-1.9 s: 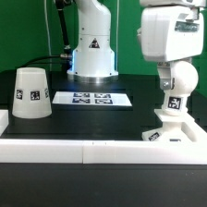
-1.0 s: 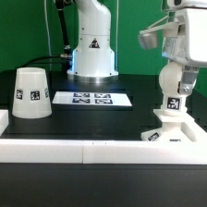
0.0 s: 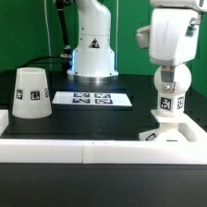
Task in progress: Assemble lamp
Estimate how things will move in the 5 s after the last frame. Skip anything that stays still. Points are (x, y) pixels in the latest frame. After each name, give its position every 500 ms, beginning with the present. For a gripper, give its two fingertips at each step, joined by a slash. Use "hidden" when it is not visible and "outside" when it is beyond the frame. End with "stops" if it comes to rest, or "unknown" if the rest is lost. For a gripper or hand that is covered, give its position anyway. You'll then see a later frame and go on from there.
white lamp bulb: (172, 88) (175, 88) (177, 88) (176, 88) (176, 88) (177, 88) (179, 88) (179, 88) (179, 89) stops
white lamp base: (167, 132) (169, 132) (170, 132) stops
gripper: (170, 91)/(175, 87) (166, 90)/(186, 88) (162, 89)/(190, 89) (159, 88)/(194, 91) (158, 88)/(193, 91) (164, 87)/(194, 93) (170, 87)/(193, 94) (177, 86)/(184, 95) (183, 86)/(184, 95) (174, 82)/(194, 92) (168, 84)/(202, 91)

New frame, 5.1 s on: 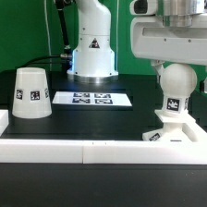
white lamp bulb: (177, 88) (177, 88) (177, 88) (177, 88) (177, 88) (177, 88) (178, 88) (178, 88) (177, 87) (174, 87) (173, 86)
white lamp base: (170, 132) (170, 132) (170, 132) (170, 132) (170, 132) (170, 132) (170, 132) (170, 131) (170, 131) (167, 129) (166, 129)
gripper: (167, 84)/(203, 90) (159, 89)/(202, 90) (159, 90)/(198, 88) (165, 89)/(190, 83) (172, 91)/(181, 83) (173, 91)/(177, 84) (168, 90)/(184, 85) (163, 88)/(190, 86) (160, 85)/(193, 87) (158, 84)/(193, 89) (159, 84)/(192, 89)

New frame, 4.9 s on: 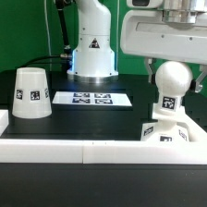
gripper: (159, 84)/(192, 89) (156, 84)/(196, 91) (157, 79)/(196, 83) (146, 82)/(183, 85) (102, 76)/(136, 77) (90, 74)/(123, 76) (56, 71)/(89, 72) (33, 67)/(64, 69) (32, 71)/(63, 73) (31, 74)/(61, 77) (43, 81)/(48, 81)

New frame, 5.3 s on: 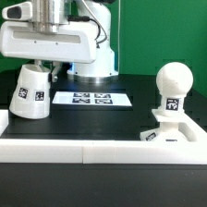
white lamp base: (167, 132) (167, 132) (167, 132) (167, 132) (167, 132) (167, 132) (166, 132) (165, 132) (164, 132) (162, 132) (160, 132)
white lamp shade: (32, 93) (58, 80) (81, 59) (85, 58) (120, 33) (155, 23) (176, 40) (177, 62) (172, 73) (169, 81) (166, 89)
gripper: (46, 81)/(48, 81) (68, 73)/(70, 73) (97, 44)/(99, 44) (99, 43)/(102, 43) (138, 14)/(141, 14) (180, 0)/outside (205, 22)/outside (200, 46)/(203, 46) (195, 56)/(197, 56) (192, 67)/(195, 68) (181, 61)/(193, 62)

